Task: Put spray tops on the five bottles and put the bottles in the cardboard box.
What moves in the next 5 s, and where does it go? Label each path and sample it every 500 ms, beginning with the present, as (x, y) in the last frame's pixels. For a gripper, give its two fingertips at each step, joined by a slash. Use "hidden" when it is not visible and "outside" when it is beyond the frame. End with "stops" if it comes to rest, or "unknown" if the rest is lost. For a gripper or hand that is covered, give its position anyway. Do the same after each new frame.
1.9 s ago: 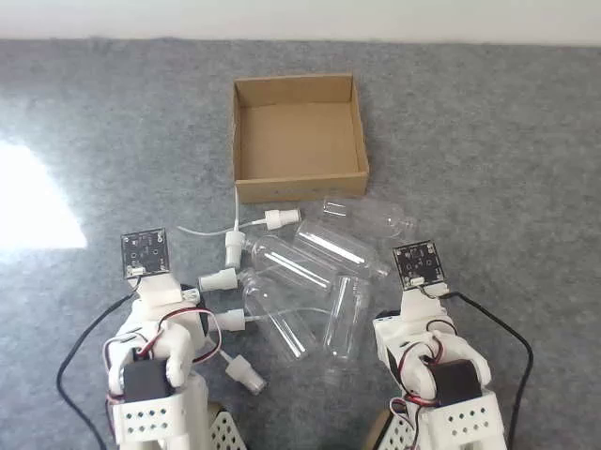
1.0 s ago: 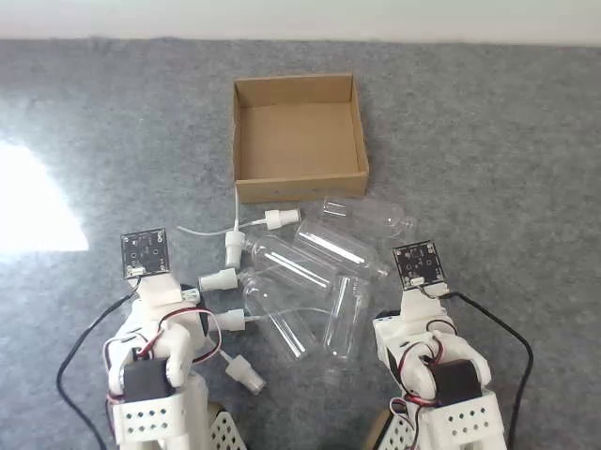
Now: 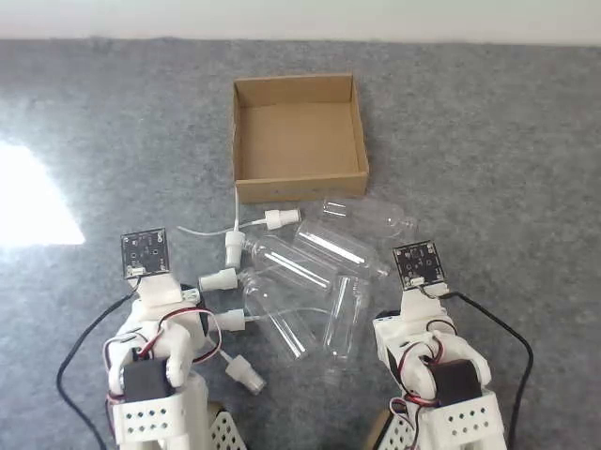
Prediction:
left gripper: (175, 298)/(186, 296) (163, 295)/(175, 292) (152, 292)/(165, 288) (140, 295)/(153, 291) (127, 302)/(140, 297) (114, 309)/(126, 303) stops
right gripper: (391, 312)/(402, 309) (391, 312)/(402, 309) (391, 312)/(402, 309) (385, 302)/(398, 299) (376, 285)/(391, 280) (367, 268)/(385, 262) (342, 258)/(368, 247) (286, 279)/(320, 253) (255, 295)/(290, 262) (249, 306)/(287, 275) (247, 317)/(286, 286)

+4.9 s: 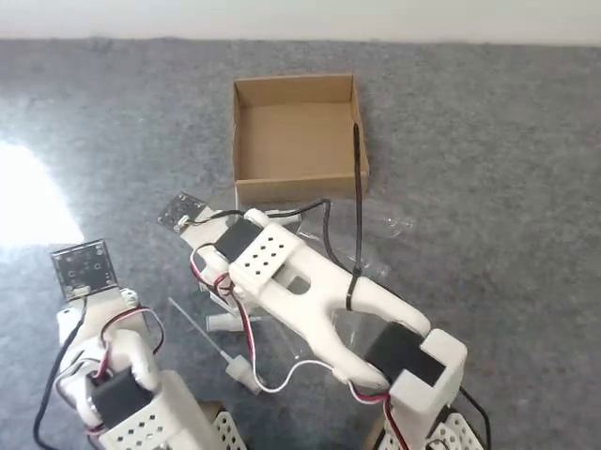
clear plastic bottle: (278, 316) (278, 316) (278, 316) (283, 322) (289, 328) (293, 327) (296, 315) (299, 303) (308, 287) (326, 267) (345, 250)
left gripper: (111, 311)/(123, 306) (111, 311)/(123, 306) (111, 311)/(123, 306) (111, 311)/(123, 305) (112, 311)/(124, 305) (112, 310)/(124, 305) (112, 310)/(124, 305) (112, 310)/(124, 305) (114, 309)/(127, 305) (119, 306)/(136, 305) (132, 291)/(154, 294)
right gripper: (246, 315)/(285, 284) (253, 324)/(290, 296) (260, 328)/(294, 304) (262, 328)/(296, 302) (264, 327)/(299, 301) (265, 324)/(301, 296) (267, 315)/(303, 285) (268, 305)/(305, 274) (277, 290)/(315, 257) (296, 266)/(335, 231) (319, 245)/(361, 212)

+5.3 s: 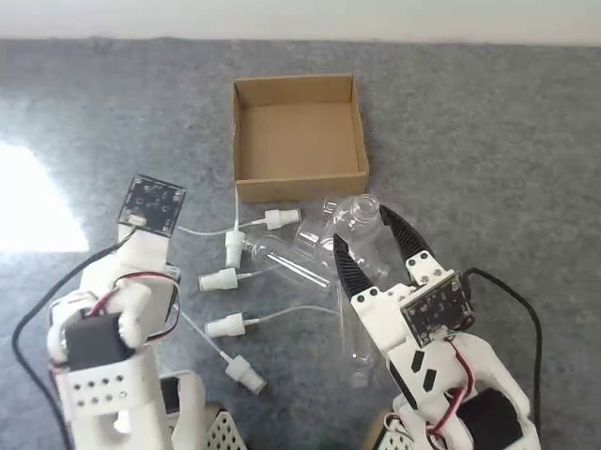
white spray top with tube: (228, 278) (228, 278) (229, 275) (230, 271) (224, 267) (189, 262) (153, 258) hidden hidden hidden hidden
clear plastic bottle: (357, 326) (357, 327) (356, 327) (355, 327) (356, 327) (363, 327) (371, 327) stops
left gripper: (146, 274)/(172, 281) (186, 271)/(210, 285) (201, 270)/(221, 285) (209, 269)/(225, 283) (209, 269)/(222, 281) (175, 269)/(189, 278) (140, 268)/(156, 274) (119, 270)/(134, 264) (109, 271)/(121, 257) (109, 272)/(119, 254) (101, 278)/(114, 254)

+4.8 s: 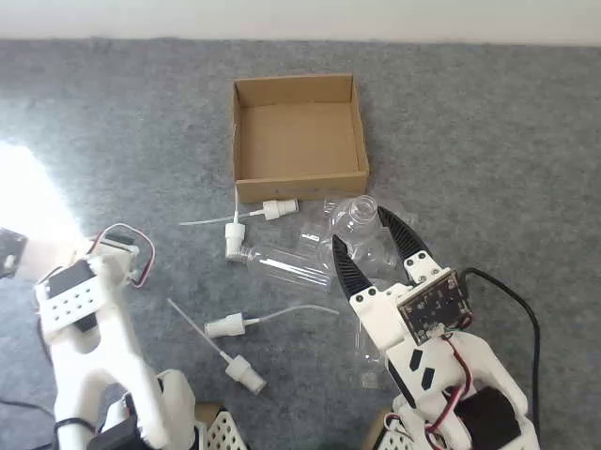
left gripper: (109, 275)/(119, 250) (89, 282)/(106, 259) (77, 279)/(102, 265) (62, 268)/(89, 271) (68, 260)/(91, 279) (81, 255)/(98, 283) (95, 252)/(106, 281) (109, 252)/(116, 281) (120, 255)/(125, 279) (127, 249)/(132, 267) (126, 247)/(132, 265)

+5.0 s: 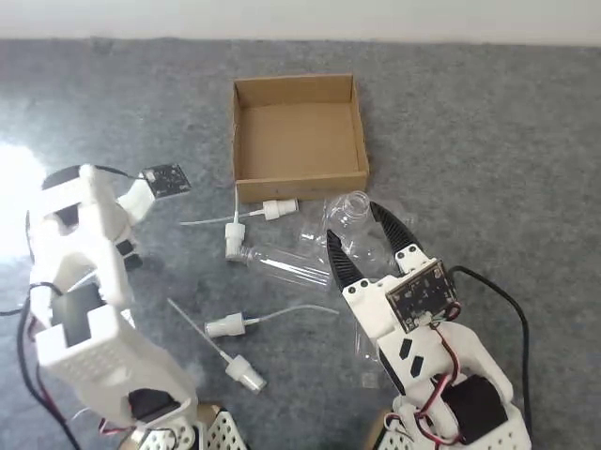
clear plastic bottle: (351, 238) (335, 247) (327, 251) (318, 254) (307, 261) (298, 272) (292, 284) (283, 293) (279, 298) stops
white spray top with tube: (115, 260) (103, 242) (109, 213) (116, 183) (128, 169) (149, 164) (173, 152) (203, 160) (208, 170) (211, 181) (238, 192)
left gripper: (126, 247)/(132, 265) (115, 231)/(123, 247) (115, 200)/(128, 210) (115, 169)/(132, 172) (118, 149)/(139, 148) (130, 139)/(155, 135) (152, 129)/(182, 122) (181, 137)/(214, 130) (185, 146)/(220, 139) (187, 157)/(222, 149) (219, 169)/(251, 166)
right gripper: (328, 229)/(370, 202) (315, 240)/(355, 210) (306, 246)/(343, 215) (297, 252)/(332, 219) (286, 260)/(319, 226) (278, 273)/(308, 237) (273, 286)/(300, 249) (264, 296)/(290, 257) (260, 300)/(285, 260) stops

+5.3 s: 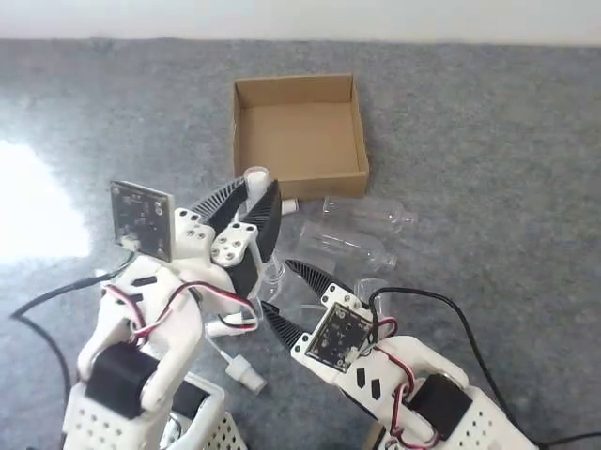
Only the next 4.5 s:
clear plastic bottle: (279, 298) (288, 289) (297, 279) (304, 270) (309, 262) (312, 257) (313, 257) (313, 257) (313, 257) (327, 239)
white spray top with tube: (259, 202) (273, 212) (285, 222) (296, 228) (304, 227) (310, 222) (311, 222) (311, 222) (311, 222) (331, 203)
left gripper: (245, 178)/(276, 179) (261, 188)/(289, 191) (277, 197)/(303, 202) (290, 205)/(318, 215) (286, 205)/(326, 219) (266, 195)/(318, 211) (199, 188)/(258, 197) (156, 201)/(210, 197) (132, 219)/(179, 204) (129, 219)/(174, 203)
right gripper: (260, 301)/(285, 260) (270, 291)/(295, 251) (279, 282)/(305, 244) (285, 274)/(314, 239) (291, 267)/(322, 232) (294, 260)/(326, 225) (294, 258)/(326, 223) (294, 258)/(326, 223) (294, 258)/(326, 223) (306, 235)/(346, 203)

